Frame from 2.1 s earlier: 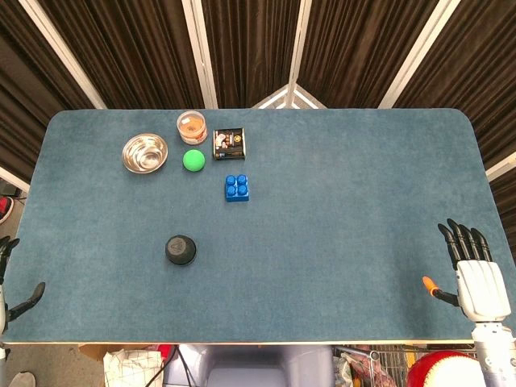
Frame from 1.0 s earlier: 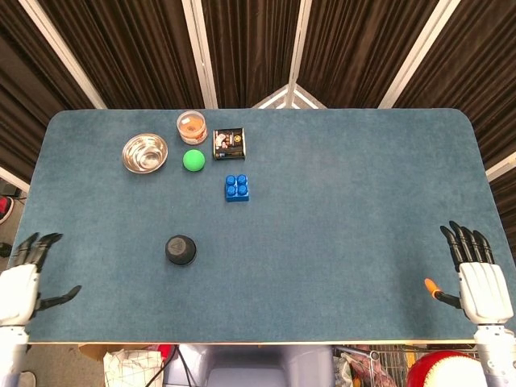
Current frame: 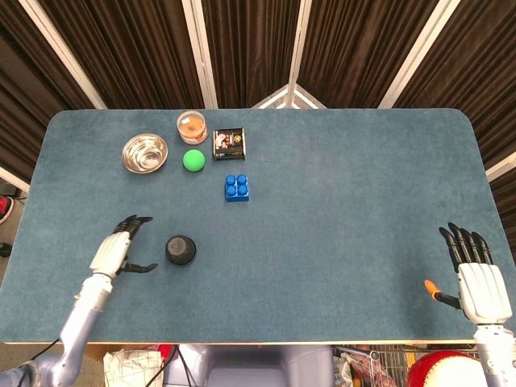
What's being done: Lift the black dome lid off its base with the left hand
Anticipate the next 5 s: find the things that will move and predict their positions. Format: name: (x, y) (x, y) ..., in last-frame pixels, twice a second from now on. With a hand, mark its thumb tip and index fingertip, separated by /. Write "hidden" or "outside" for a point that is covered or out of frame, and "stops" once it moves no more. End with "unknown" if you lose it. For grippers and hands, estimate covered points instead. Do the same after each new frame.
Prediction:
black dome lid: (181, 249) (181, 249) (181, 249) (180, 251) (177, 250) (172, 242) (166, 231) (176, 249) (176, 263) (140, 232) (131, 229)
black round base: (181, 252) (181, 252) (182, 252) (182, 253) (179, 252) (173, 244) (167, 232) (178, 250) (182, 266) (143, 232) (132, 229)
left robot hand: (156, 264)/(152, 219) (178, 270)/(178, 223) (187, 270)/(188, 224) (187, 271)/(188, 227) (182, 269)/(184, 232) (176, 260)/(181, 227) (172, 247)/(179, 216) (184, 270)/(187, 232) (185, 287)/(190, 246) (143, 255)/(152, 214) (133, 250)/(142, 210)

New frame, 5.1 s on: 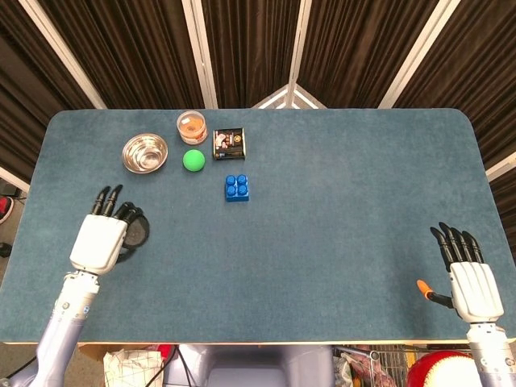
black dome lid: (131, 230) (153, 242) (136, 231) (127, 234) (152, 240) (170, 238) (181, 239) (182, 242) (181, 243) (181, 243) (188, 237)
black round base: (132, 230) (159, 242) (141, 231) (128, 235) (153, 242) (172, 240) (182, 241) stops
left robot hand: (133, 252)/(142, 211) (166, 264)/(167, 225) (147, 252)/(148, 214) (127, 256)/(136, 216) (157, 259)/(159, 225) (175, 256)/(177, 223) (185, 257)/(189, 221) (185, 261)/(191, 218) (183, 260)/(190, 215) (184, 258)/(188, 222) (192, 253)/(195, 221)

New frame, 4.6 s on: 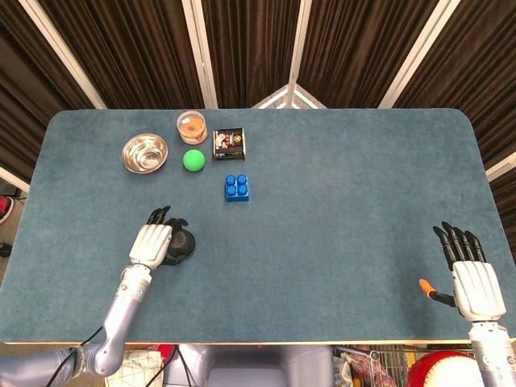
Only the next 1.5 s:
black dome lid: (181, 243) (190, 235) (210, 241) (226, 245)
left robot hand: (184, 258)/(188, 224) (193, 252)/(197, 220) (211, 259)/(217, 216) (225, 264)/(233, 212)

